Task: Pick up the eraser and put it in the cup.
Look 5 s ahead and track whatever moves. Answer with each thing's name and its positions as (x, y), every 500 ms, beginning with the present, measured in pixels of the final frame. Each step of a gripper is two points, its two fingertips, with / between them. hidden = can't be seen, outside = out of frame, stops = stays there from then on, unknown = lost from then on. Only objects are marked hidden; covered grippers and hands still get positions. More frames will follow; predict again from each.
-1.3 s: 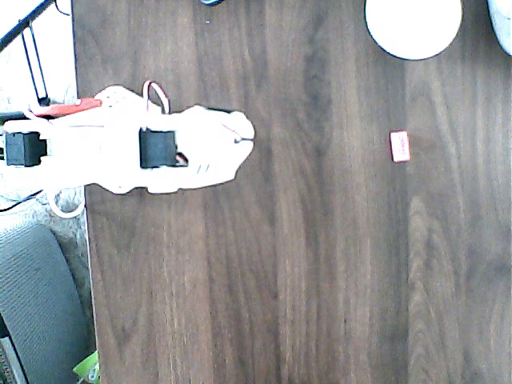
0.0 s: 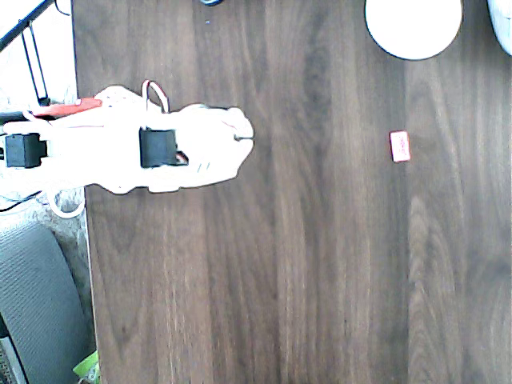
white robot gripper: (251, 135)/(252, 141) (325, 150)/(319, 154) (392, 154)/(379, 160) (426, 141)/(399, 151) (427, 153)/(393, 160) (419, 142)/(389, 150) (402, 139)/(386, 145) (441, 102)/(429, 114) (437, 63)/(428, 76) (434, 24)/(428, 38) (435, 9)/(429, 23)

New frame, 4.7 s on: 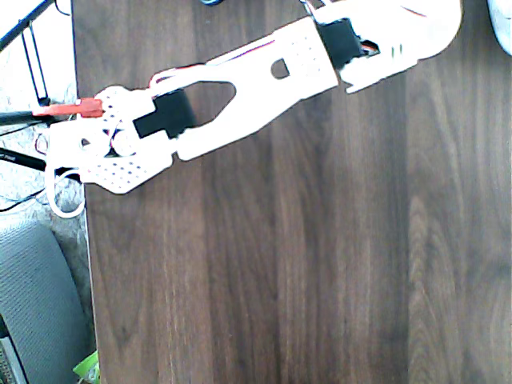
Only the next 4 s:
white robot gripper: (433, 8)/(428, 22) (437, 10)/(430, 23) (361, 75)/(358, 84) (301, 121)/(302, 129) (282, 120)/(284, 127) (254, 120)/(255, 126) (254, 130)/(255, 137) (254, 130)/(255, 140) (254, 130)/(255, 143)

